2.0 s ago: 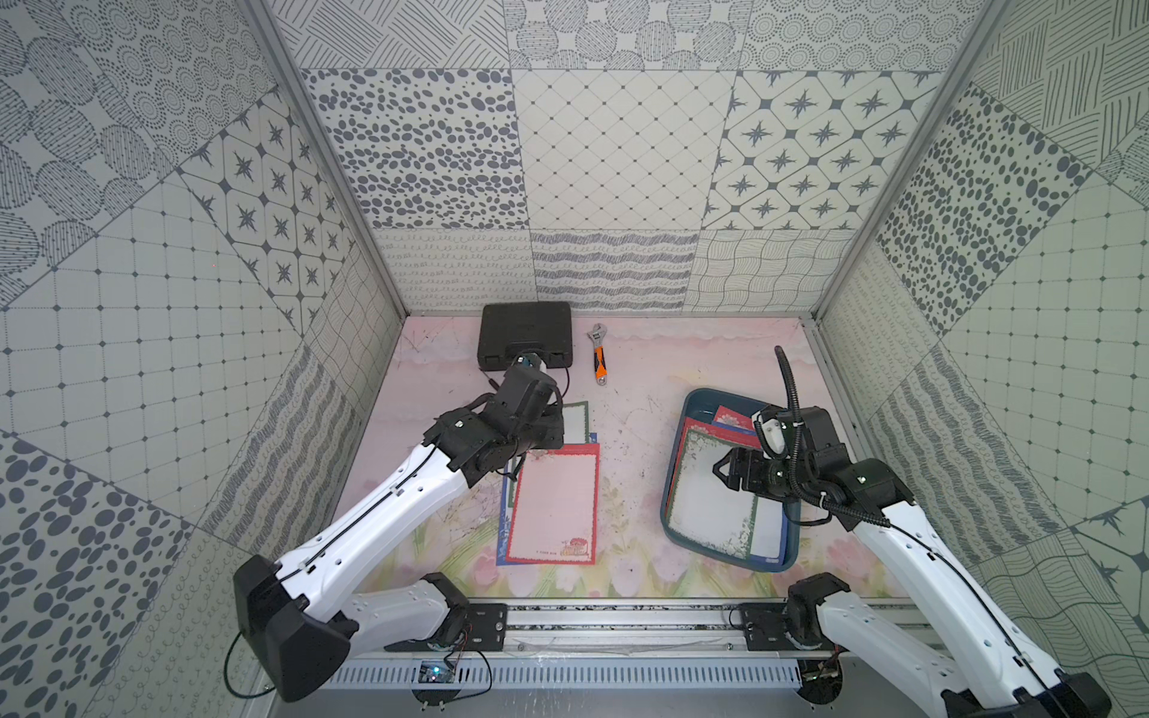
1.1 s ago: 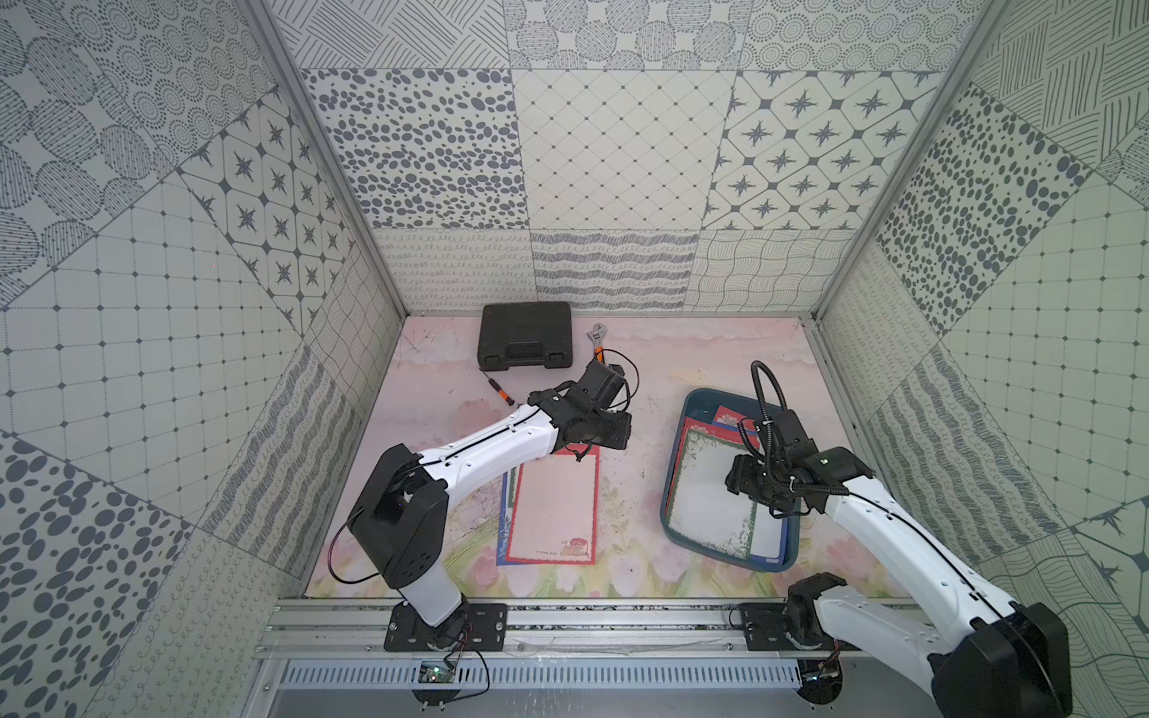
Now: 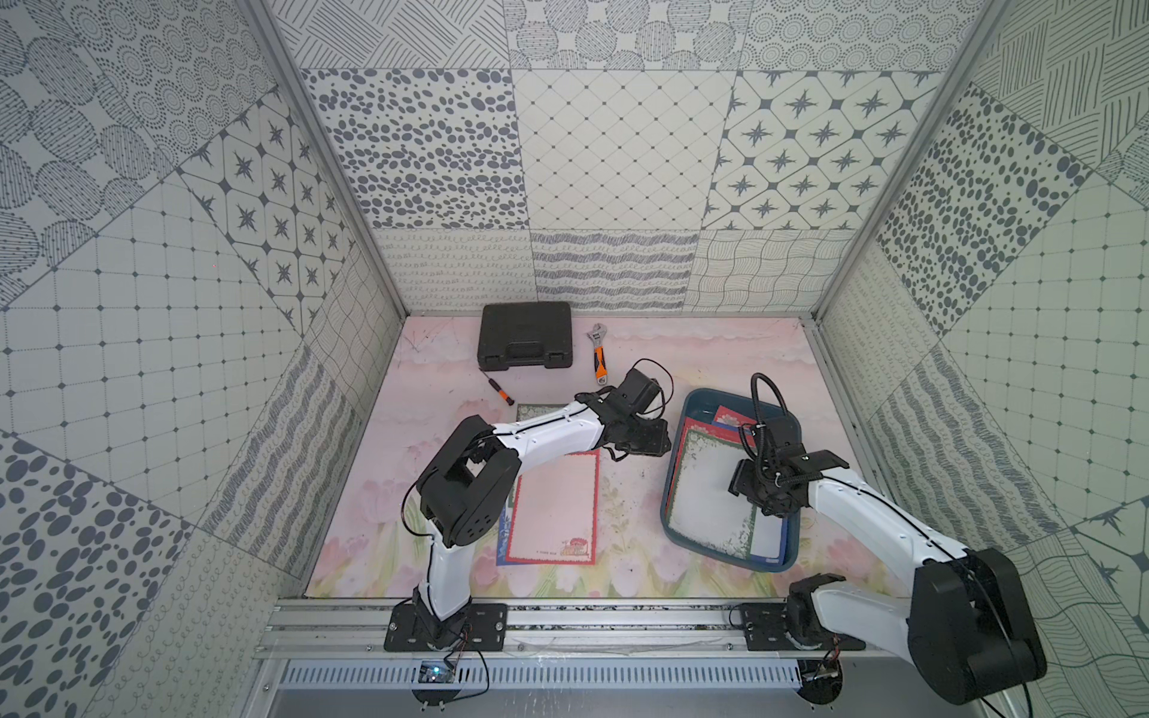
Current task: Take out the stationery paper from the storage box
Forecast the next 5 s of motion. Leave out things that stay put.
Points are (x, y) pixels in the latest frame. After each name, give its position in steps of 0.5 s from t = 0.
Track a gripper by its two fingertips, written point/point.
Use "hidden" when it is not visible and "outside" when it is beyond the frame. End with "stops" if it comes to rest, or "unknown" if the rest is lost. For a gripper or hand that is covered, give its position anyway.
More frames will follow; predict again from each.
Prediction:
robot's right gripper: (733, 485)/(761, 500) (731, 490)/(756, 504) (731, 491)/(758, 506) (732, 493)/(755, 506) (728, 490)/(747, 501) (723, 483)/(737, 493) (719, 477)/(730, 486) (712, 479)/(722, 489) (707, 478)/(719, 490) (712, 483)/(716, 487) (728, 479)/(729, 479)

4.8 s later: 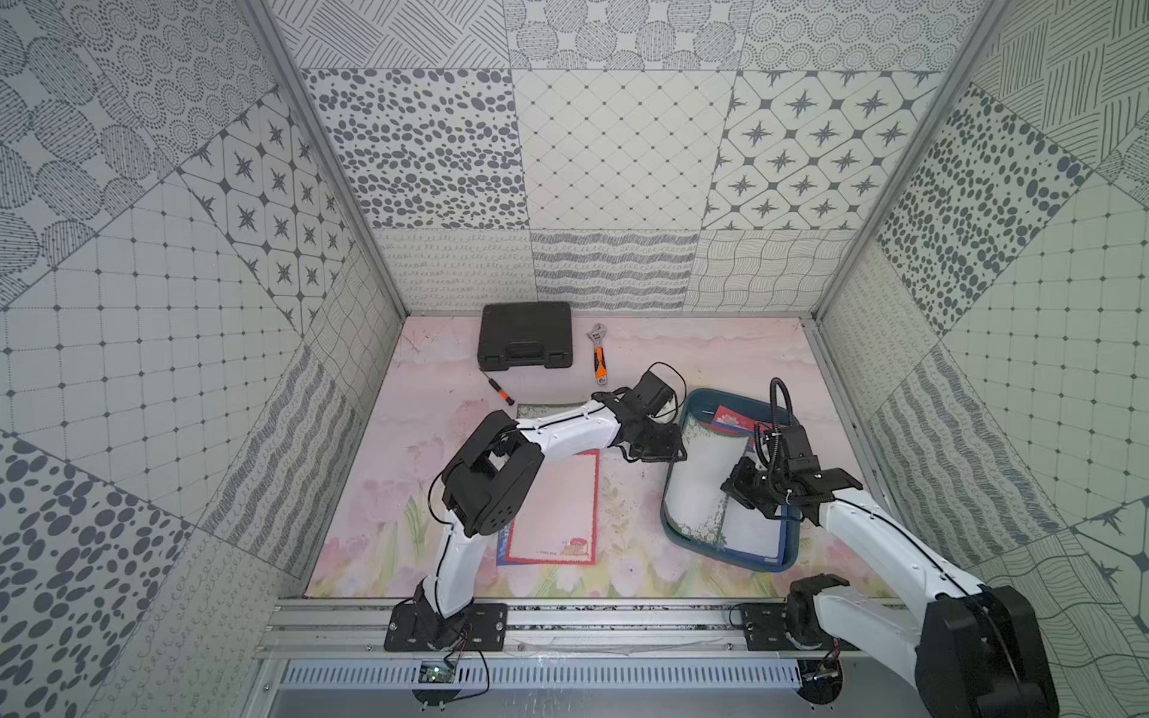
green-bordered stationery paper: (706, 483) (716, 461) (704, 420) (698, 390) (694, 367) (699, 371) (697, 377) (692, 384) (691, 386) (691, 387) (677, 385)
robot's left gripper: (673, 459)/(687, 459) (669, 439)/(684, 440) (656, 404)/(672, 410) (638, 374)/(658, 389) (645, 379)/(661, 398) (641, 369)/(653, 391) (649, 384)/(656, 404) (616, 387)/(624, 410) (604, 379)/(613, 400) (617, 390)/(622, 408) (624, 398)/(626, 408)
robot's right gripper: (722, 486)/(723, 487) (737, 461)/(738, 462) (723, 421)/(724, 421) (716, 397)/(716, 396) (717, 398)/(717, 397) (723, 405)/(722, 404) (723, 415)/(723, 414) (723, 419)/(723, 417) (725, 420)/(724, 419) (726, 420)/(725, 418) (717, 411)/(716, 409)

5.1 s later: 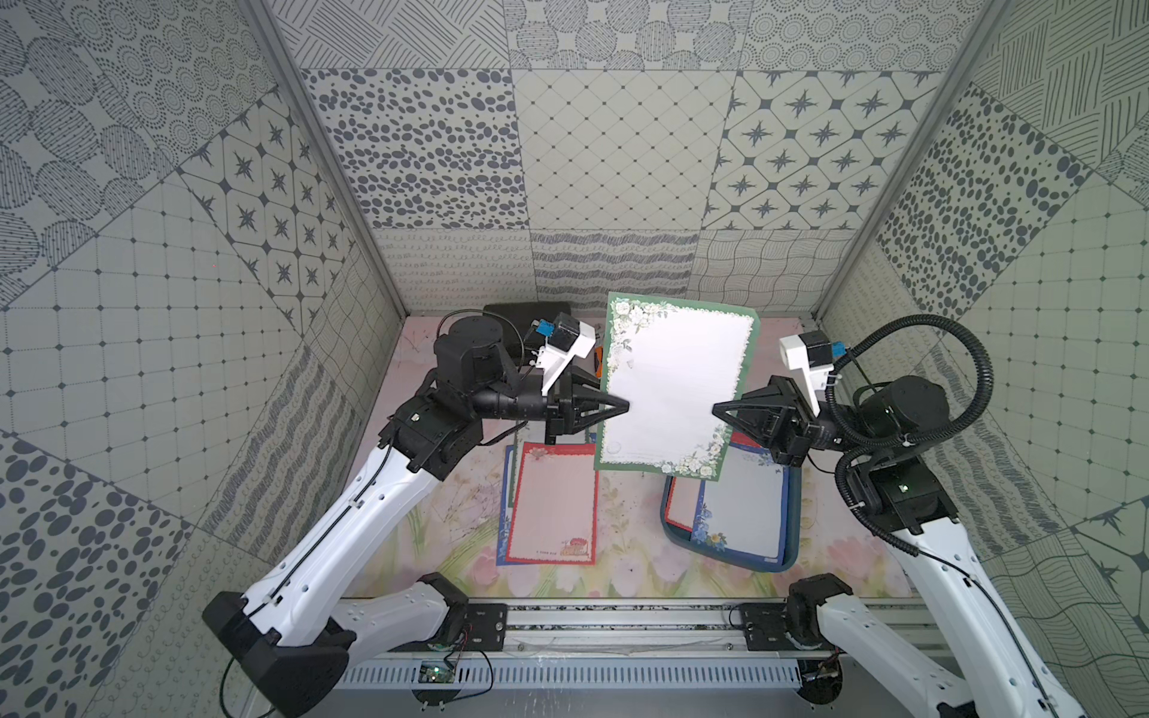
green-bordered stationery paper: (673, 384) (671, 382) (675, 382) (665, 375) (655, 375) (633, 392) (605, 414) (579, 435) (569, 440) (563, 441) (561, 445)
robot's left gripper: (626, 397)/(627, 404) (633, 384)/(633, 385) (638, 378)/(638, 379) (629, 380)/(629, 380) (623, 378)/(623, 379) (610, 395)/(611, 395) (587, 409)/(587, 409) (566, 429)/(566, 429) (554, 428)/(555, 428) (548, 430)/(548, 429) (544, 436)/(544, 436)
robot's right gripper: (714, 408)/(713, 407) (707, 409)/(706, 408) (708, 412)/(708, 410) (707, 403)/(708, 392) (707, 393)/(715, 376) (709, 382)/(720, 369) (713, 383)/(725, 369) (713, 384)/(724, 371) stops

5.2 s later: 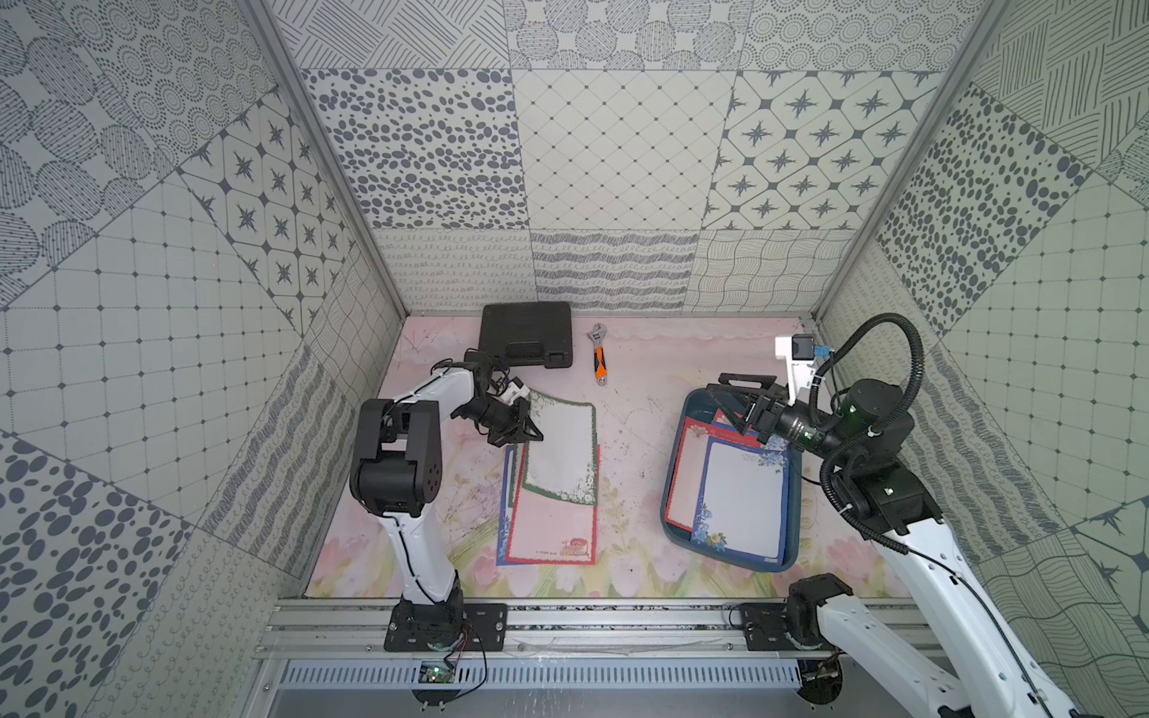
robot's left gripper: (542, 440)/(543, 440) (536, 445)/(540, 443) (529, 446)/(538, 441) (520, 441)/(531, 436) (512, 432)/(524, 429) (506, 420)/(519, 418) (501, 408)/(514, 407) (500, 401)/(513, 401) (532, 407)/(545, 408) (588, 425)/(601, 427) (611, 432)/(623, 433)
robot's right gripper: (707, 388)/(718, 379) (708, 393)/(720, 382) (708, 398)/(721, 388) (714, 405)/(727, 393) (717, 415)/(732, 405) (712, 411)/(731, 408) (710, 410)/(730, 414) (709, 412)/(731, 420) (718, 435)/(747, 448) (718, 469)/(753, 483) (708, 473)/(741, 487)

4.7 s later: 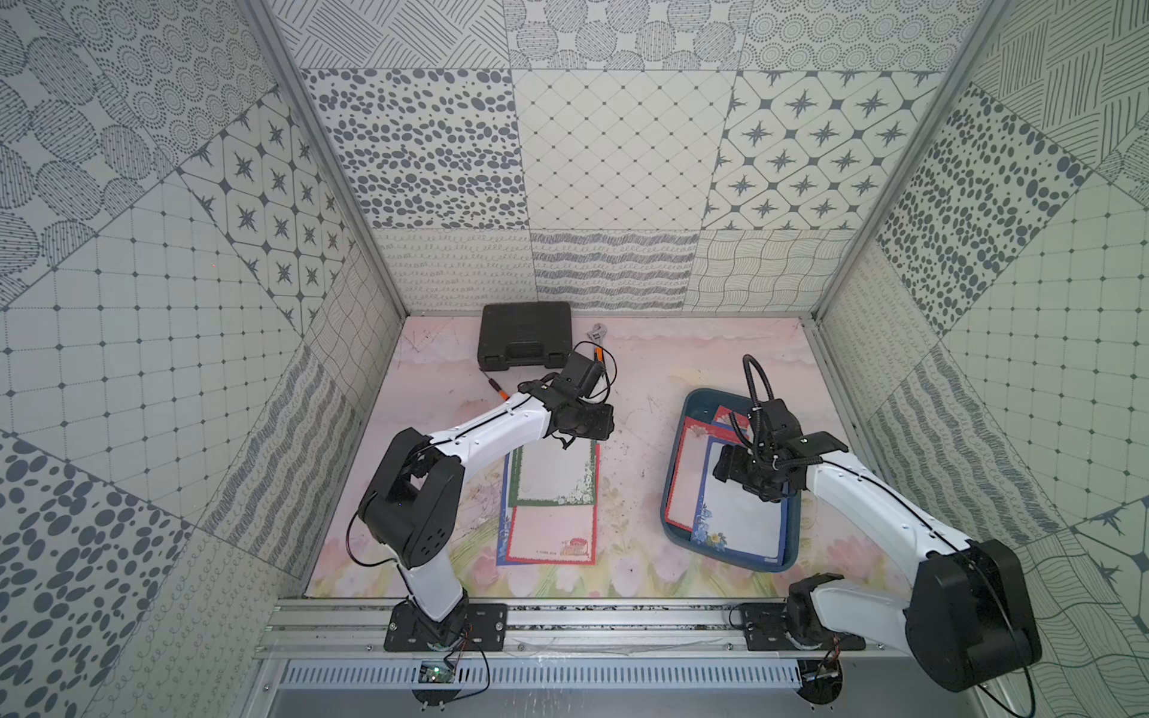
blue-bordered stationery paper: (743, 499) (743, 499) (741, 499) (734, 497) (729, 495) (729, 495) (726, 494) (723, 493) (720, 492) stops
robot's left gripper: (600, 427)/(612, 428) (615, 431)/(627, 432) (620, 439)/(632, 439) (636, 450)/(647, 450) (645, 447)/(657, 447) (660, 448)/(672, 448) (667, 450)/(679, 452) (670, 452)/(682, 453) (670, 457)/(682, 457) stops
robot's right gripper: (714, 472)/(748, 487) (703, 474)/(735, 488) (687, 478)/(719, 491) (674, 467)/(704, 479) (720, 466)/(761, 482) (736, 486)/(781, 506) (733, 496)/(779, 517) (729, 493)/(769, 515) (729, 492)/(765, 513) (727, 484)/(758, 504) (725, 482)/(752, 500)

